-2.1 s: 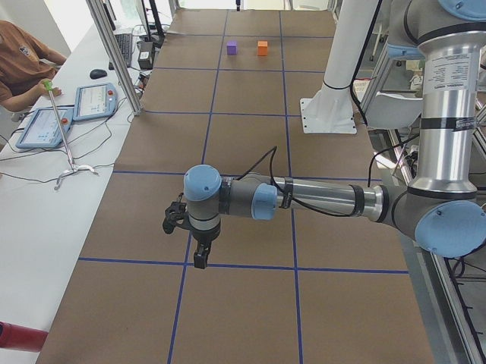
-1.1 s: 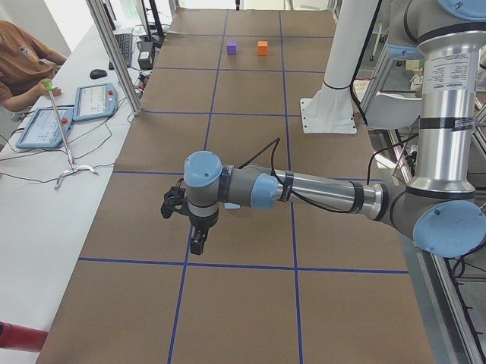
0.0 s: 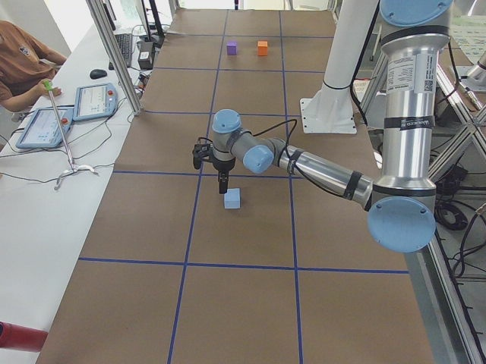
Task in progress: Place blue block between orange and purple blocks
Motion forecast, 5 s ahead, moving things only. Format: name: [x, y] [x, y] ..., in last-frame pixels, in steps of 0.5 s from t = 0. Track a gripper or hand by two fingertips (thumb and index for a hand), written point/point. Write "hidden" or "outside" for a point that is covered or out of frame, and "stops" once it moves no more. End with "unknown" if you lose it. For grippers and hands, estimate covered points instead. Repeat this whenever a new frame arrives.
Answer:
light blue block: [232, 199] [232, 199] [232, 198] [232, 197] [232, 195] [224, 159] [215, 117] [217, 111] [221, 109] [224, 106] [225, 109]
robot's left gripper: [222, 193]/[222, 174] [227, 197]/[227, 179] [227, 205]/[228, 187] [232, 208]/[233, 191] [234, 204]/[235, 193] [226, 168]/[226, 158] [217, 124]/[217, 116] [218, 109]/[219, 101] [223, 111]/[224, 104] [226, 113]/[227, 105] [226, 114]/[228, 103]

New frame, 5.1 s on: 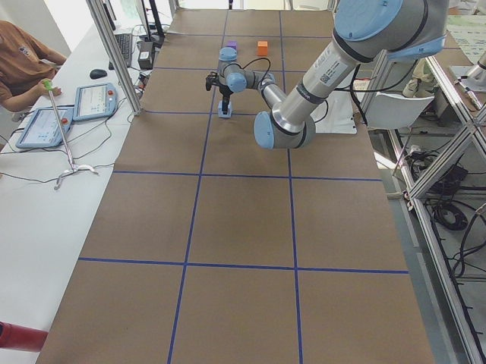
light blue block: [225, 109] [225, 109] [225, 109] [225, 109] [225, 109] [225, 109] [225, 109] [225, 108] [223, 99] [222, 90] [220, 76]
robot's left gripper: [224, 114]/[226, 102] [210, 110]/[212, 98] [187, 130]/[193, 117] [171, 160]/[180, 145] [162, 183]/[173, 166] [159, 191]/[171, 173] stops
robot's right gripper: [229, 13]/[229, 8] [219, 16]/[220, 11] [214, 38]/[216, 32] [214, 64]/[217, 56] [215, 88]/[217, 78] [218, 104]/[220, 93] [221, 110]/[222, 99] [223, 115]/[224, 104] [224, 116]/[225, 107] [222, 111]/[223, 105] [220, 81]/[221, 75]

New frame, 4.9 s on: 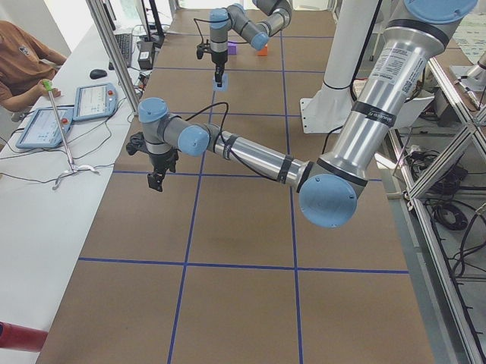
light blue block: [220, 82] [225, 55] [231, 35] [235, 32] [238, 35] [242, 37] [244, 42] [246, 46] stops
hand on the left: [51, 83]/[59, 93] [51, 84]/[59, 93] [51, 84]/[59, 93] [39, 74]/[46, 81] [22, 61]/[28, 64] [8, 49]/[13, 49] [31, 59]/[39, 60] stops
hand on the right: outside outside outside outside outside [19, 32]/[17, 27] [35, 41]/[39, 41] [10, 30]/[8, 25] [4, 27]/[1, 21] stops
robot's right gripper: [220, 86]/[221, 80] [223, 49]/[224, 43] [230, 37]/[231, 31] [237, 40]/[237, 35] [241, 41]/[240, 37] [241, 43]/[241, 39] [244, 47]/[244, 42] [246, 50]/[245, 46] [247, 53]/[246, 48] stops

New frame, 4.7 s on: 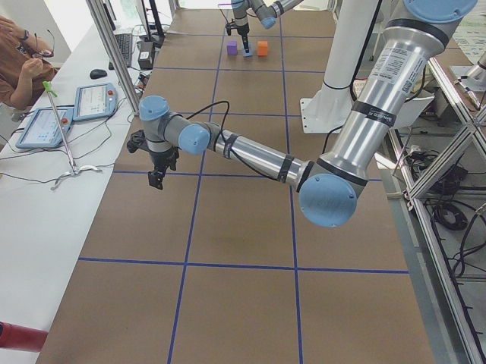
hand on the left: [34, 58]/[42, 60] [35, 58]/[42, 60] [33, 58]/[41, 59] [30, 56]/[38, 57] [27, 55]/[34, 55] [23, 54]/[30, 53] [15, 53]/[23, 52] [8, 53]/[15, 50] [11, 57]/[19, 56] [30, 68]/[38, 72] [48, 80]/[56, 89]
hand on the right: [3, 27]/[1, 21] [7, 28]/[3, 23] [15, 31]/[11, 27] [26, 37]/[27, 35] [38, 42]/[42, 43] [39, 43]/[44, 43] [28, 36]/[29, 34] [17, 30]/[14, 25] [11, 26]/[5, 20] outside outside
robot's left gripper: [161, 188]/[173, 171] [161, 188]/[173, 171] [161, 188]/[173, 171] [157, 201]/[172, 183] [172, 251]/[187, 228] [186, 274]/[198, 248] [187, 274]/[198, 247] [193, 268]/[202, 241] stops
robot's right gripper: [247, 55]/[246, 50] [246, 54]/[244, 46] [240, 43]/[240, 35] [236, 23]/[235, 16] [240, 13]/[240, 8] [243, 13]/[243, 8] stops

